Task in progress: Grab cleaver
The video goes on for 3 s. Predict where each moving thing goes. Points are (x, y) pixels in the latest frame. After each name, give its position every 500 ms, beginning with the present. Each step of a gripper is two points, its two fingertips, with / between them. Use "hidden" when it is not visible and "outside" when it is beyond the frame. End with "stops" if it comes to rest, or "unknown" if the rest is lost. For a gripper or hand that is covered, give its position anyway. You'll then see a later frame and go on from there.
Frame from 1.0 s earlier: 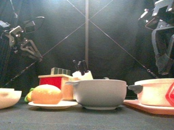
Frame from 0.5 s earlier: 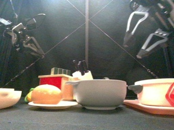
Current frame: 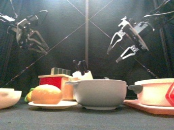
robot's left gripper: (46, 53)/(48, 46) (55, 56)/(58, 50) (61, 49)/(65, 41) (64, 48)/(70, 43) (65, 51)/(72, 47) (68, 60)/(76, 57) (71, 62)/(79, 61)
robot's right gripper: (108, 51)/(117, 59) (98, 56)/(105, 62) (100, 53)/(107, 59) (103, 57)/(107, 61) (105, 67)/(107, 67) (100, 70)/(100, 71) (98, 73)/(99, 73)

